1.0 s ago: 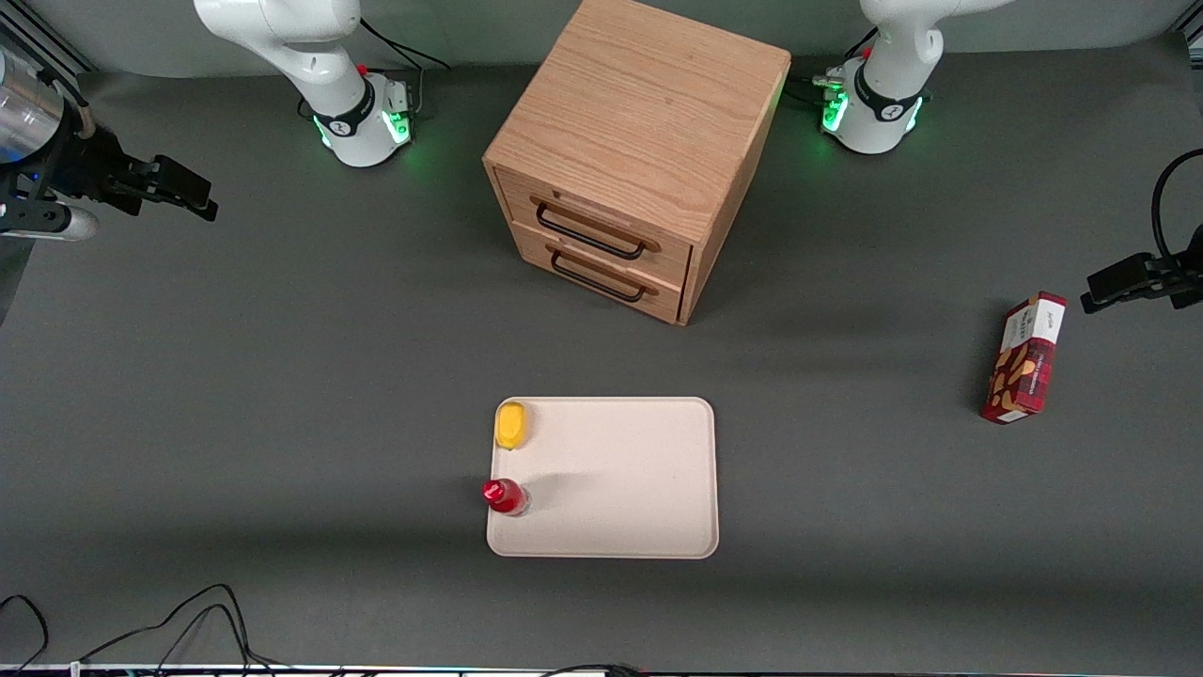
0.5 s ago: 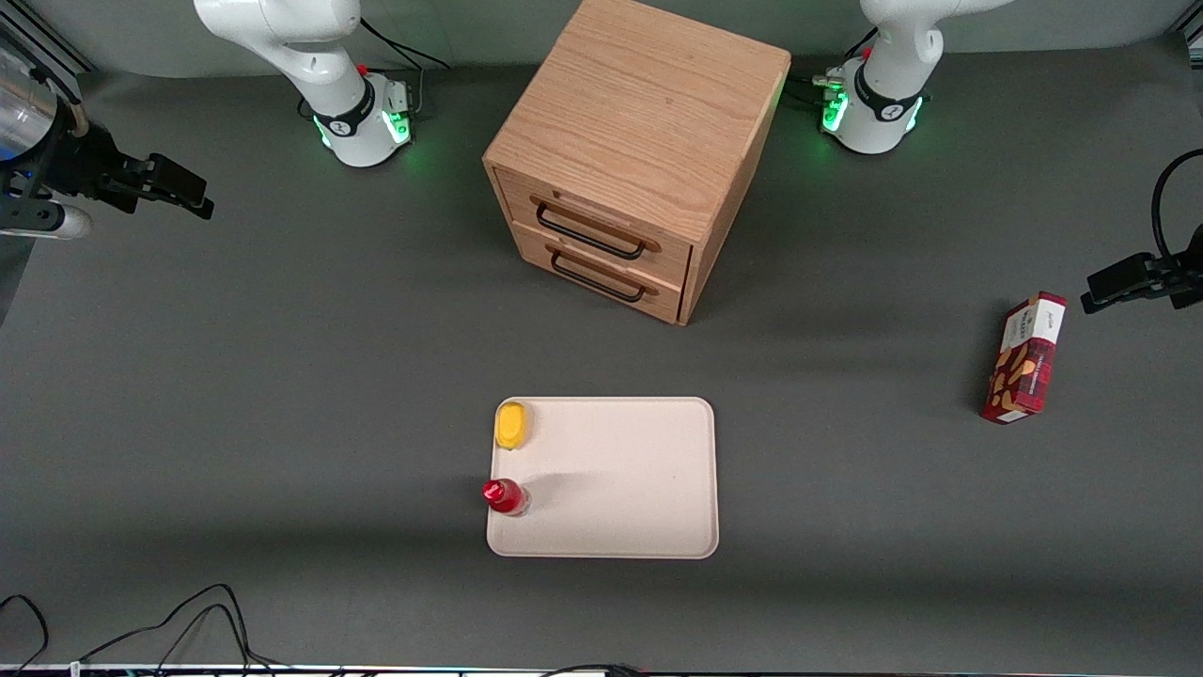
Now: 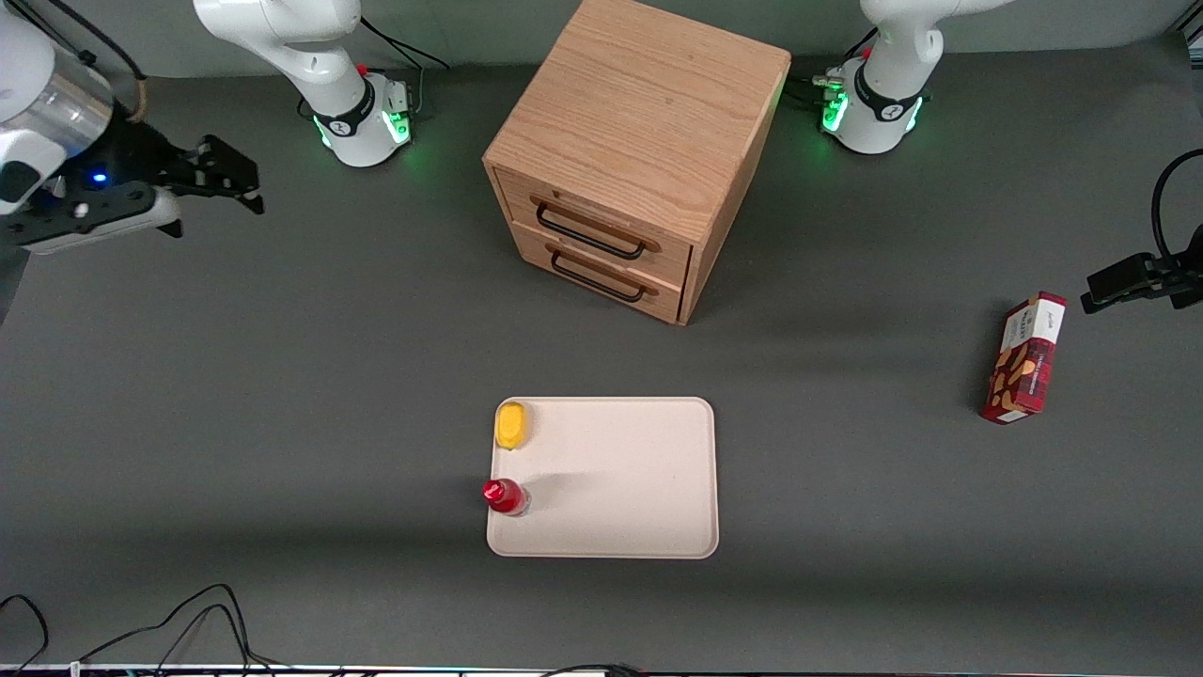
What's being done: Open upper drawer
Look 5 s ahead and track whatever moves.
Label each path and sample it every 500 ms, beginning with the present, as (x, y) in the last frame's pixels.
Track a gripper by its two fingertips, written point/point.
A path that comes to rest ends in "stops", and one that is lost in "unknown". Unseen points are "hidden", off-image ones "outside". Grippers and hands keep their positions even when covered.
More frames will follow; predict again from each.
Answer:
wooden upper drawer with black handle: (632, 158) (632, 158) (632, 158) (632, 158) (632, 158) (632, 158) (618, 184) (601, 216) (585, 246) (569, 276) (560, 294)
gripper: (186, 230)/(260, 208) (317, 235)/(370, 180) (453, 285)/(475, 223) (537, 307)/(557, 251) (569, 284)/(590, 230) (572, 287)/(593, 235) (559, 312)/(581, 261) (539, 359)/(565, 309) (527, 387)/(554, 338) (496, 411)/(524, 363) (480, 430)/(509, 382)

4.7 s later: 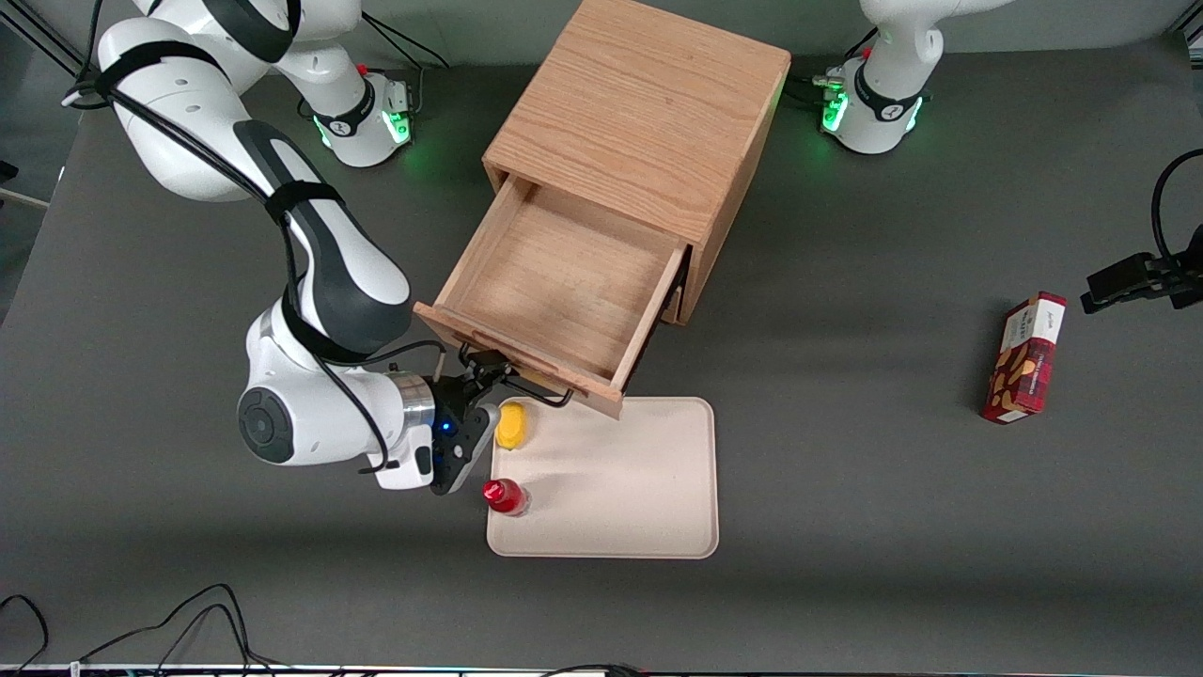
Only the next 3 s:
gripper: (485, 423)/(514, 375) (480, 432)/(509, 384) (447, 421)/(480, 362) (291, 314)/(347, 248) (157, 146)/(242, 113) (146, 186)/(221, 184) (173, 195)/(241, 200)

